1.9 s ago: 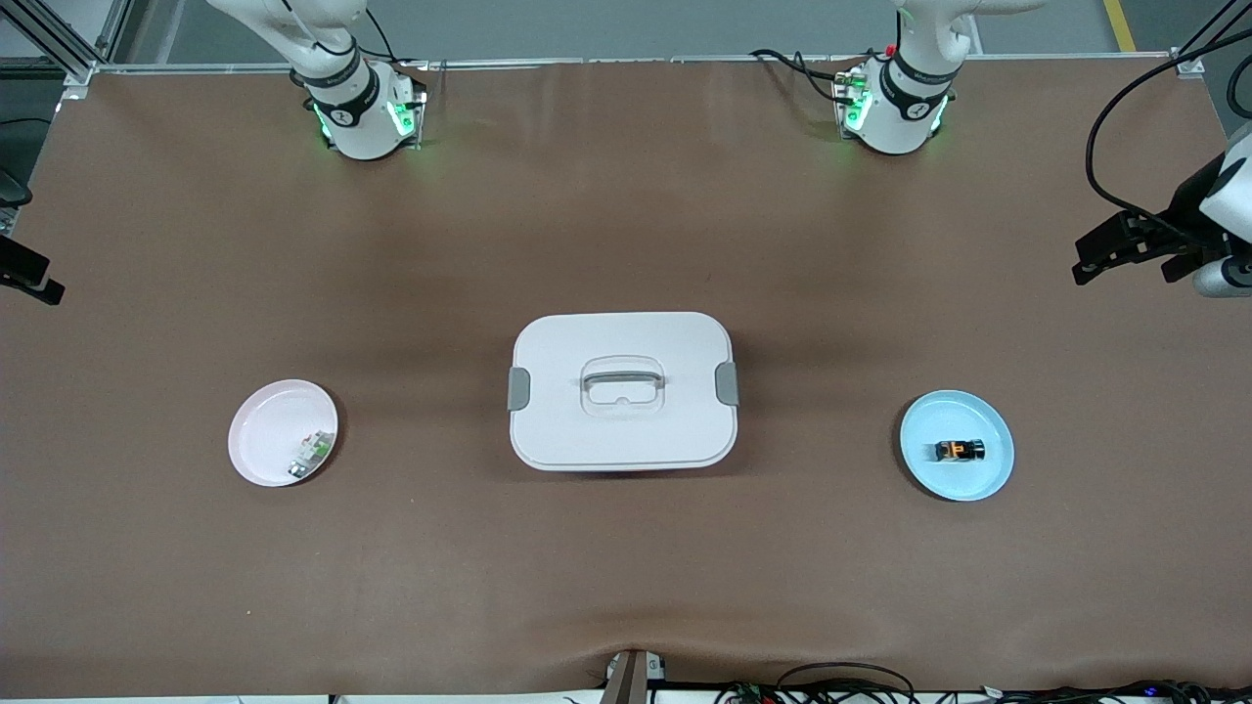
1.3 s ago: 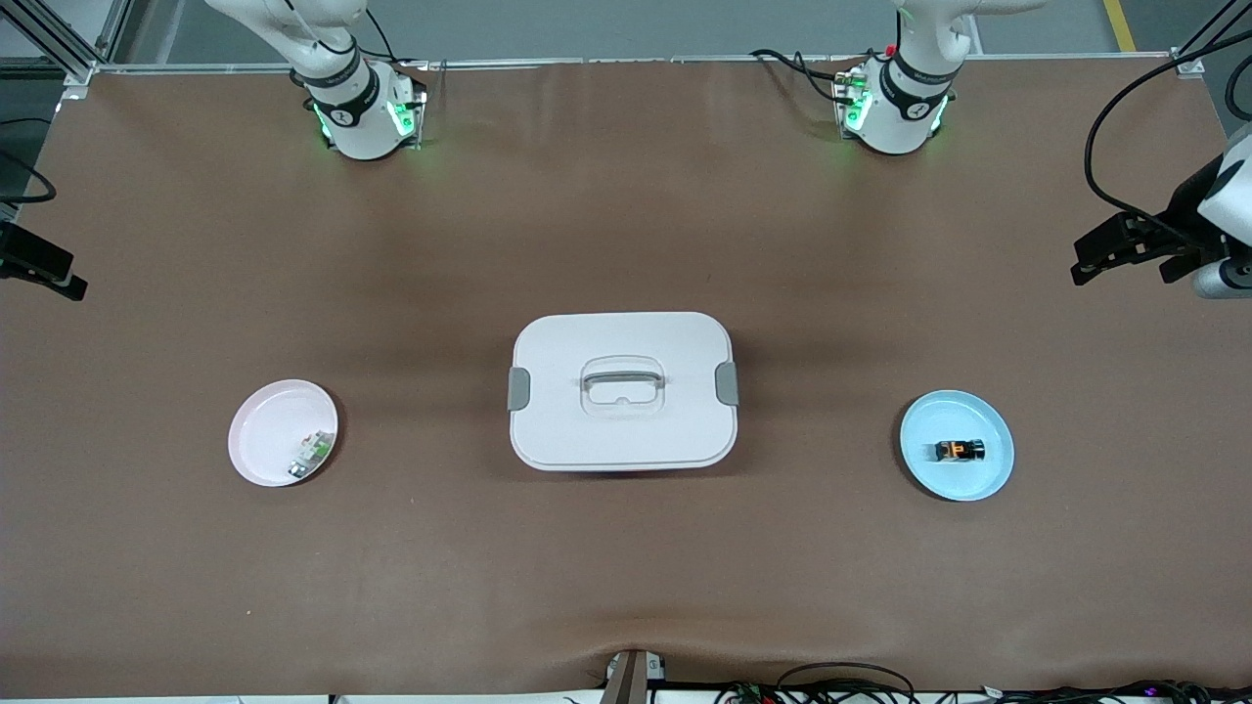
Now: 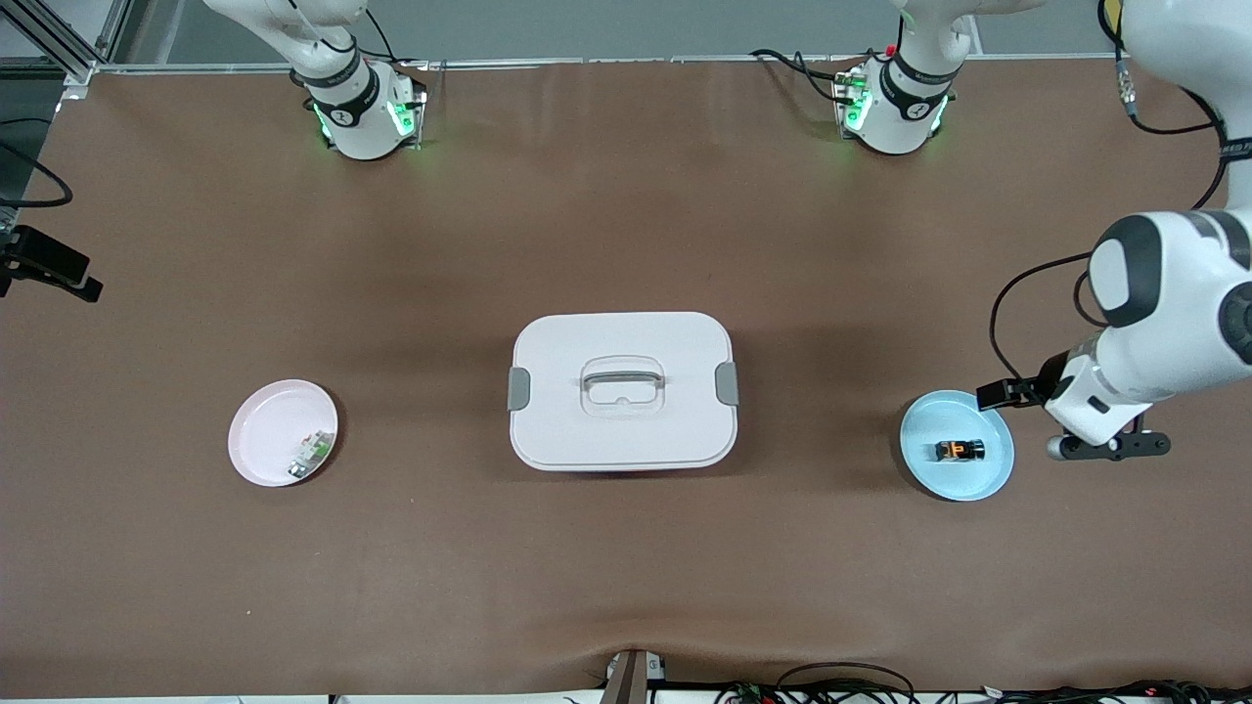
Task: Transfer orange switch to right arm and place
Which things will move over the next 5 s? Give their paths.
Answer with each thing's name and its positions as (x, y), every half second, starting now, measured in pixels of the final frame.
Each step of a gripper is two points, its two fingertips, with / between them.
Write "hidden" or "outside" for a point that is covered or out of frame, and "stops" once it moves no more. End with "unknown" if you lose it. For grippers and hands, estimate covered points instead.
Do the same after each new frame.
orange and black switch: (961, 450) (961, 450) (961, 450) (961, 450) (961, 450) (961, 450) (959, 450) (954, 451) (951, 449) (956, 402) (900, 339)
robot's left gripper: (984, 405)/(1044, 401) (960, 434)/(1017, 432) (950, 448)/(1007, 450) (942, 451)/(998, 453) (937, 455)/(992, 457) (934, 457)/(988, 456) (931, 456)/(984, 455) (936, 456)/(976, 455) (937, 459)/(976, 452) (969, 414)/(1006, 398) (899, 359)/(926, 327)

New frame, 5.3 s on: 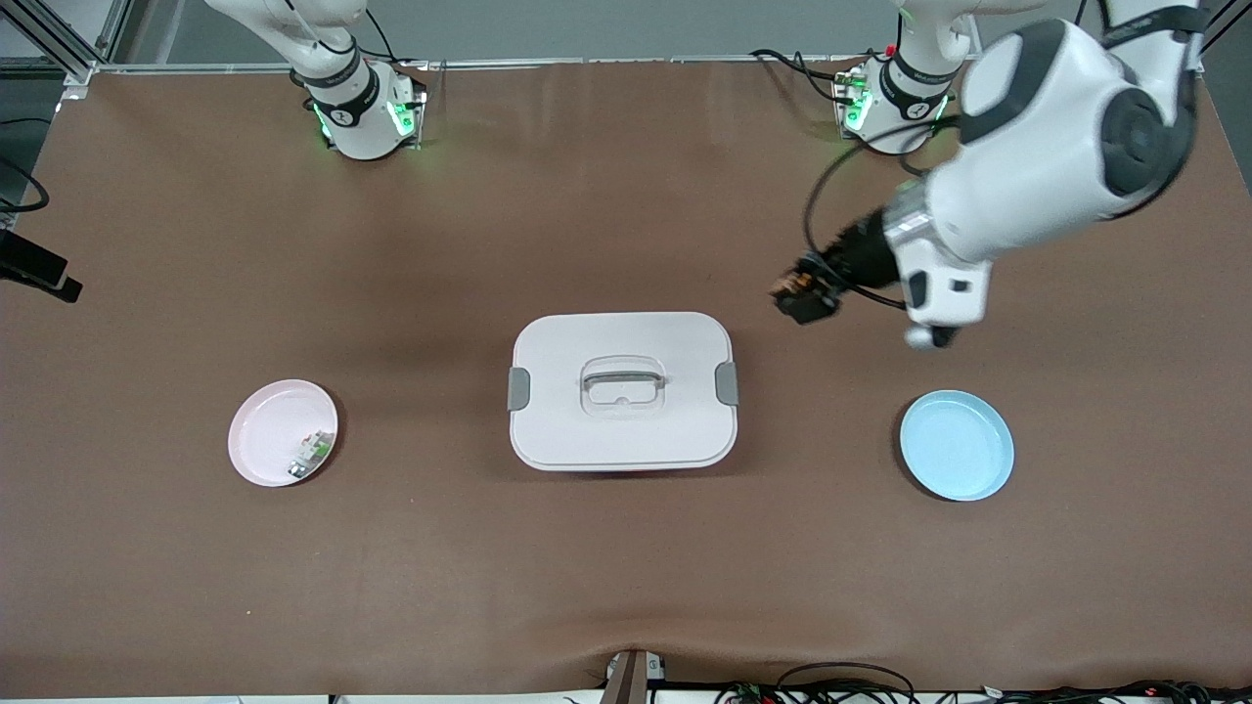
orange and black switch: (786, 293) (647, 256) (574, 250) (520, 266) (501, 287) (495, 289) stops
robot's left gripper: (780, 307)/(807, 270) (640, 275)/(664, 236) (568, 271)/(587, 229) (516, 286)/(521, 237) (499, 307)/(501, 259) (490, 307)/(492, 261) stops
robot's right gripper: outside/(74, 294) outside/(67, 287) outside/(48, 291) (66, 302)/(112, 300) (176, 299)/(207, 297) (276, 292)/(310, 288) (344, 300)/(385, 292) (410, 293)/(455, 288) (430, 286)/(476, 282) (449, 286)/(493, 284) (469, 283)/(514, 281)

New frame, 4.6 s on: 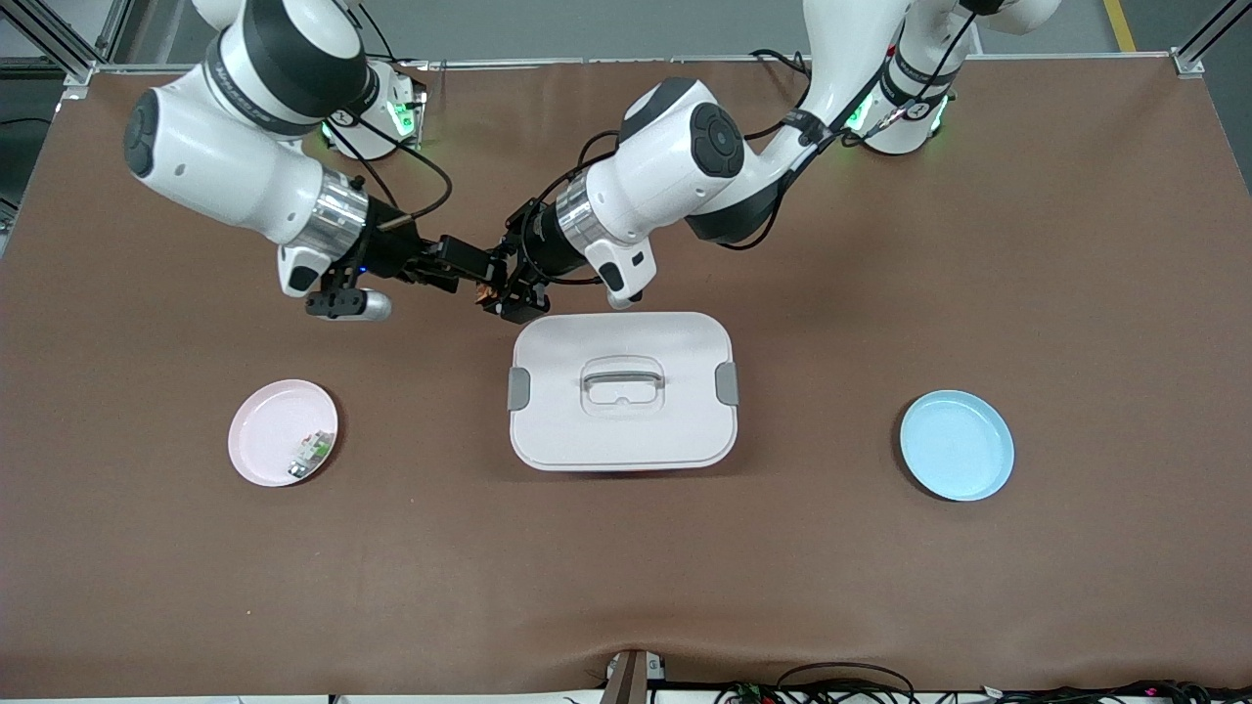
orange and black switch: (491, 289) (491, 289) (491, 289) (491, 289) (491, 290) (488, 294) (475, 297) (385, 320) (295, 351) (251, 392) (250, 421)
robot's left gripper: (488, 308)/(490, 262) (488, 308)/(490, 262) (488, 308)/(490, 262) (489, 309)/(491, 262) (489, 309)/(491, 262) (493, 317)/(497, 257) (497, 320)/(500, 258) (556, 343)/(557, 277) (646, 355)/(653, 291) (776, 348)/(791, 293) (858, 352)/(891, 314)
robot's right gripper: (459, 286)/(503, 283) (469, 284)/(514, 281) (473, 284)/(516, 281) (498, 284)/(520, 283) (498, 284)/(520, 283) (496, 285)/(518, 284) (483, 289)/(507, 284) (394, 311)/(421, 298) (273, 364)/(297, 343) (233, 412)/(252, 388) (237, 440)/(254, 416)

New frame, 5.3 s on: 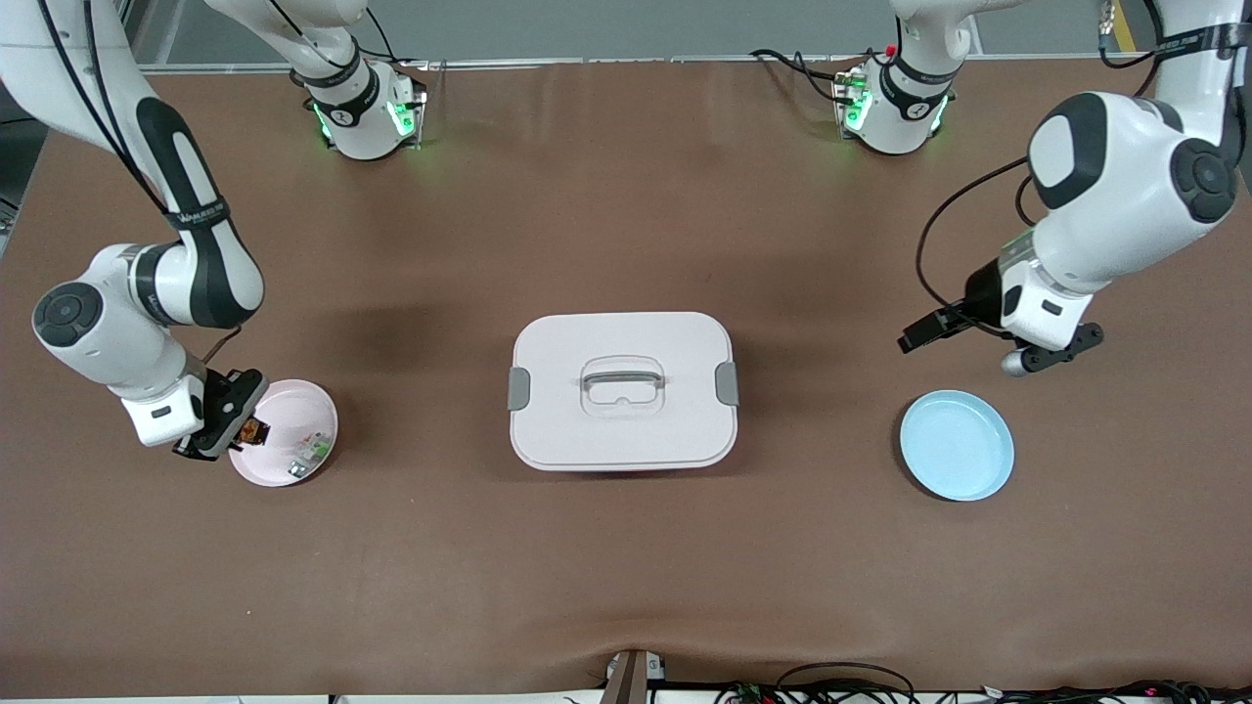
orange and black switch: (248, 432) (259, 430) (269, 427) stops
robot's left gripper: (906, 347)/(954, 329) (1014, 331)/(1081, 330) (1082, 290)/(1159, 288) (1077, 282)/(1154, 282) (1085, 281)/(1162, 280) (1092, 279)/(1168, 278) (1071, 286)/(1149, 286) (1038, 308)/(1111, 305) (1054, 261)/(1133, 260) (1066, 288)/(1148, 287) (1065, 282)/(1147, 281)
robot's right gripper: (234, 450)/(250, 426) (251, 448)/(264, 425) (261, 446)/(272, 423) (268, 443)/(277, 420) (268, 441)/(278, 418) (266, 447)/(282, 411) (261, 444)/(282, 396) (213, 441)/(239, 388) (142, 430)/(188, 385) (89, 411)/(148, 382) (70, 371)/(135, 351)

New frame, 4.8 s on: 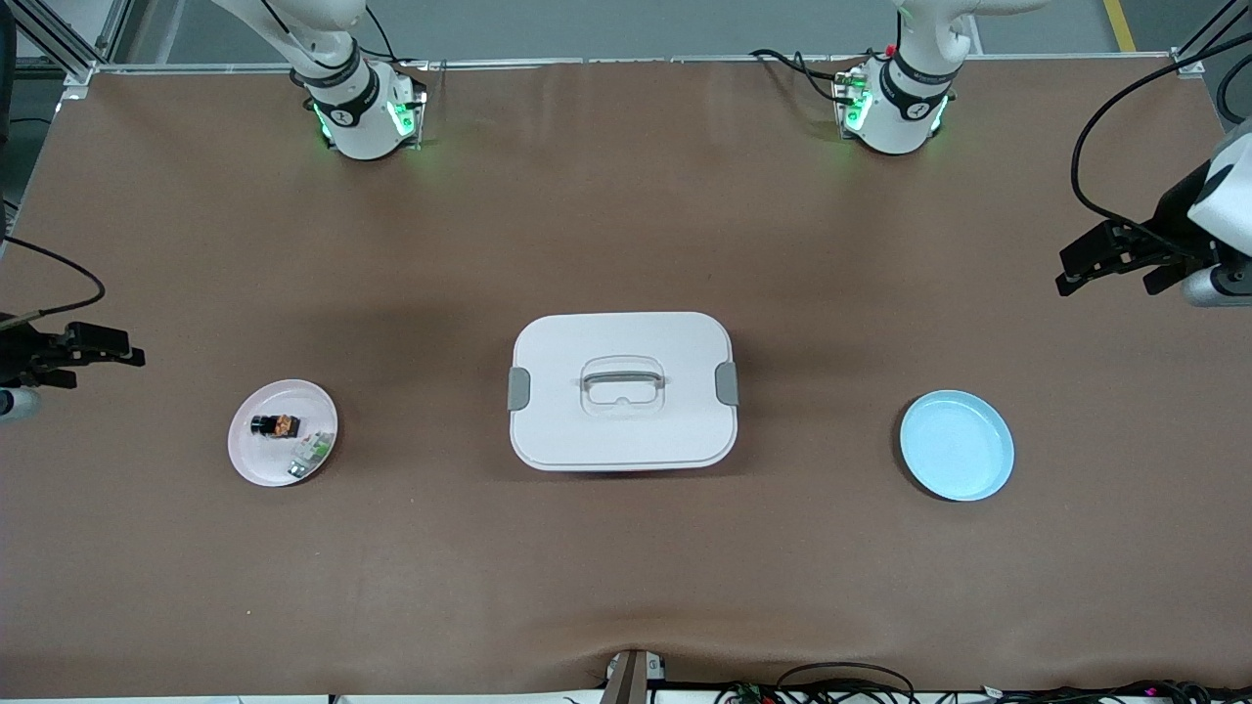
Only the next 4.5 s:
robot's right gripper: (75, 379)/(139, 359) (62, 350)/(127, 354) (26, 306)/(95, 316) outside/(48, 253) outside/(53, 251) outside/(82, 252) outside/(82, 255) outside/(65, 254) stops

